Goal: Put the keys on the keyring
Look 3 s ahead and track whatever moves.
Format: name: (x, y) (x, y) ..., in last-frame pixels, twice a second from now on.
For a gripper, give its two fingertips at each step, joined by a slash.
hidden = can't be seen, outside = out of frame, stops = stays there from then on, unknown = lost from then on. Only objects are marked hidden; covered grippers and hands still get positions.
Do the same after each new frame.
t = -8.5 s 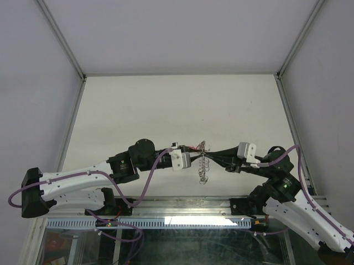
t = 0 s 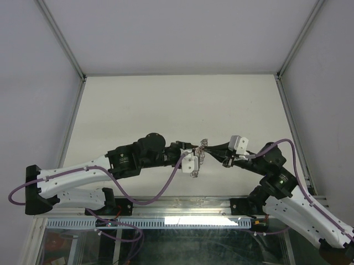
metal disc keyring with wire loops: (200, 158) (208, 148) (220, 149) (225, 148) stops
robot's left gripper: (198, 148)/(199, 155) (185, 130)/(195, 149) (170, 120)/(187, 132) (171, 125)/(188, 136) (159, 121)/(178, 128) (147, 128)/(167, 130) (131, 136)/(151, 134)
robot's right gripper: (203, 147)/(203, 147) (211, 136)/(211, 136) (223, 136)/(223, 136) (232, 135)/(232, 135) (230, 122)/(235, 124) (230, 114)/(248, 117) (238, 132)/(257, 132)

